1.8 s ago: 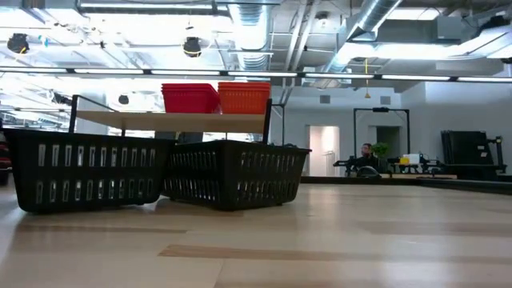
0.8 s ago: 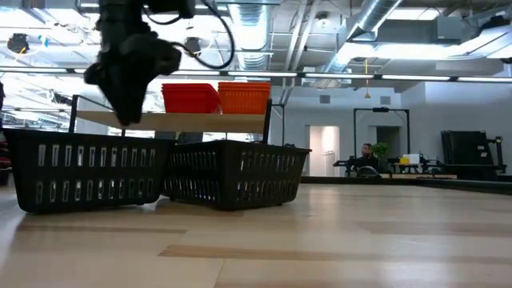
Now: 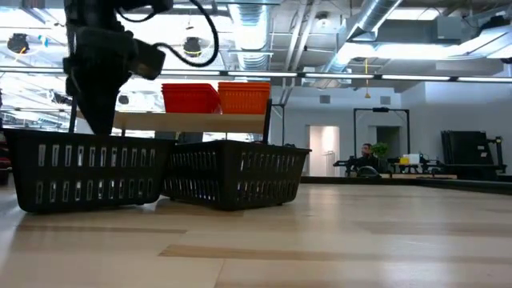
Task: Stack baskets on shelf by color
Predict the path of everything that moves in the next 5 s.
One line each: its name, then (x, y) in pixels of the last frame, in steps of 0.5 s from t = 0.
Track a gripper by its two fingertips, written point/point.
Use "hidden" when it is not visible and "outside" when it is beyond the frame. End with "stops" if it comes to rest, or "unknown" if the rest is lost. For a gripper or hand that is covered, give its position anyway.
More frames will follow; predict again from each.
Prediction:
black slotted plastic basket: (90, 170) (92, 170) (94, 171) (139, 99) hidden hidden (152, 33) (143, 55) (135, 76) (134, 84) (136, 89)
robot's left gripper: (101, 138)/(104, 135) (85, 162)/(87, 160) (89, 160)/(89, 160) (117, 101)/(117, 101) (189, 3)/(190, 3) outside (138, 33)/(139, 32) (128, 64)/(128, 64) (119, 75)/(119, 74) (120, 82)/(121, 81) (127, 88)/(127, 87)

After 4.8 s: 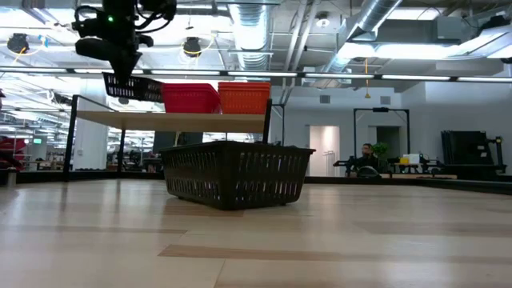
black slotted plastic basket: (135, 88) (137, 92) (139, 95) (139, 96) (139, 95) (137, 99) (134, 102) stops
robot's left gripper: (123, 85)/(124, 85) (126, 91)/(127, 91) (126, 93)/(127, 93) (126, 91)/(126, 91) (121, 90)/(121, 90) (117, 91)/(125, 90) (117, 92)/(129, 91) (132, 73)/(145, 71) (160, 55)/(175, 51) (189, 50)/(195, 41) (203, 108)/(202, 102)

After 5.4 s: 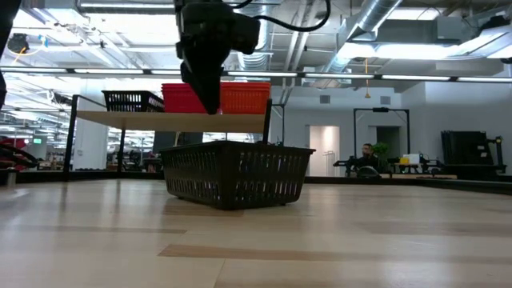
black slotted plastic basket: (236, 174) (236, 174) (236, 174) (215, 115) (194, 55) (176, 27) (161, 46) (150, 59) (143, 68) (139, 73) (136, 82)
robot's left gripper: (211, 114)/(213, 110) (192, 142)/(196, 140) (187, 160)/(191, 159) (188, 166)/(188, 166) (190, 84)/(190, 84) (188, 6)/(188, 6) (164, 31)/(164, 31) (153, 44)/(153, 44) (149, 53)/(149, 53) (150, 53)/(150, 53) (141, 64)/(141, 64)

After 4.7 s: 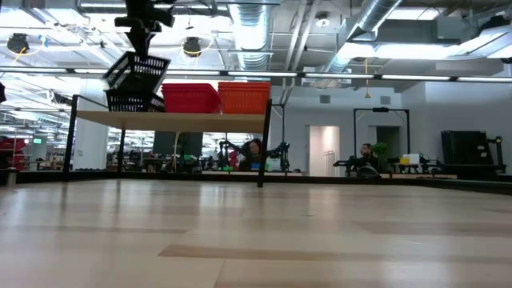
black slotted plastic basket: (138, 75) (135, 87) (133, 98) stops
robot's left gripper: (145, 62)/(145, 62) (142, 63)/(142, 63) (143, 63)/(141, 64) (146, 56)/(143, 58) (155, 24)/(156, 22) outside outside outside outside outside outside

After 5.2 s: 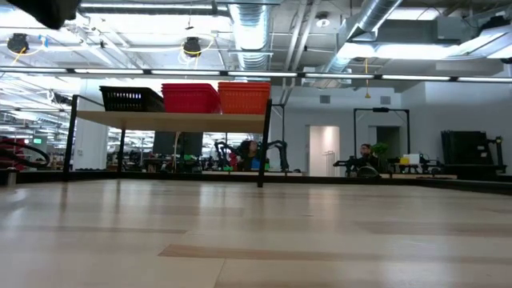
black slotted plastic basket: hidden (2, 160) (90, 58) (125, 48) (160, 39) (154, 38) (147, 60) (141, 73) stops
robot's left gripper: outside outside outside outside (222, 22)/(222, 22) (154, 36)/(154, 36) (138, 62)/(138, 62) (134, 69)/(134, 69) stops

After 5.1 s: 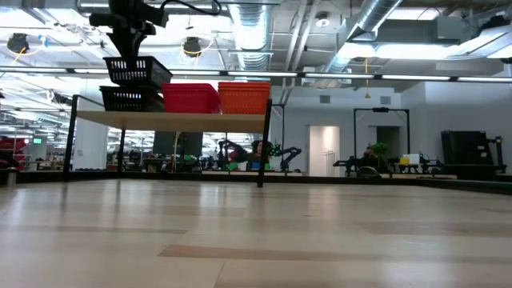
black slotted plastic basket: (138, 73) (139, 78) (136, 85) (137, 87) (133, 89) (136, 93) (141, 83) (140, 84) (140, 86) (139, 88) (139, 94)
robot's left gripper: (133, 69)/(133, 69) (132, 74)/(132, 74) (130, 84)/(130, 84) (134, 85)/(134, 85) (132, 87)/(132, 87) (135, 87)/(132, 87) (146, 71)/(140, 72) (148, 65)/(142, 64) (152, 44)/(155, 41) (149, 71)/(149, 71) (150, 74)/(150, 75)

